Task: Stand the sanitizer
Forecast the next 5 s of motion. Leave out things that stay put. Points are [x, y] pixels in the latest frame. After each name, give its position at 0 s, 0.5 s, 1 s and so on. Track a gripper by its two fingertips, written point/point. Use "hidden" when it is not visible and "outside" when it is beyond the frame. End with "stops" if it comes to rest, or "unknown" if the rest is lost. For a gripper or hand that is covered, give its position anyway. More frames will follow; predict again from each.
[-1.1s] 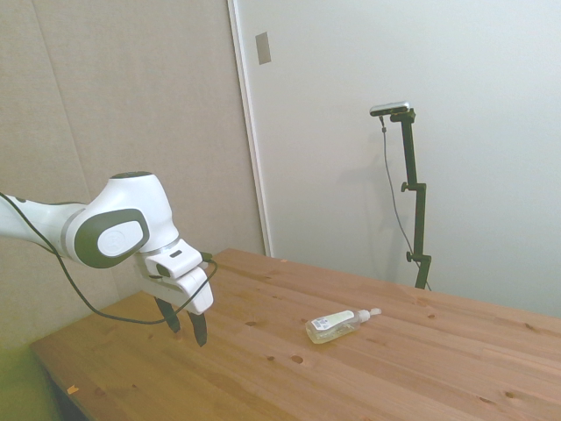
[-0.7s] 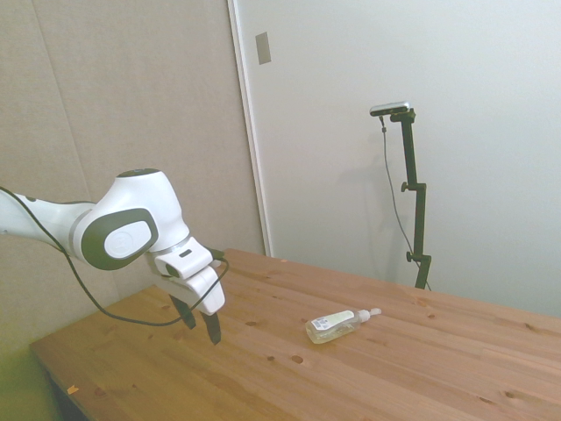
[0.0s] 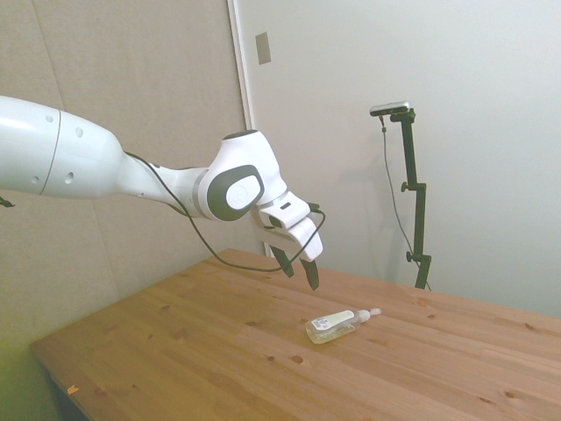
clear sanitizer pump bottle: [338, 325] [338, 325] [338, 325] [338, 325] [338, 325] [339, 325] [341, 326] [340, 322] [333, 301] [326, 294] [323, 294]
gripper: [314, 285]/[293, 274] [361, 297]/[341, 283] [374, 305]/[355, 290] [375, 317]/[356, 301] [376, 323]/[357, 307] [378, 324]/[363, 311] [378, 324]/[369, 316] [374, 309]/[372, 307] [357, 273]/[355, 271] [336, 263]/[334, 262] [329, 264]/[327, 263]

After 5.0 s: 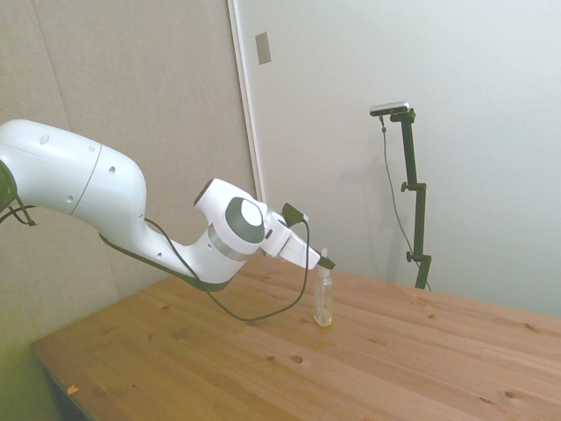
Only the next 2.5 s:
clear sanitizer pump bottle: [323, 294] [320, 295] [320, 296] [319, 299] [316, 310] [316, 310]
gripper: [329, 264]/[327, 263] [326, 267]/[323, 264] [327, 269]/[320, 262] [331, 275]/[319, 263] [320, 301]/[306, 285] [297, 299]/[283, 283]

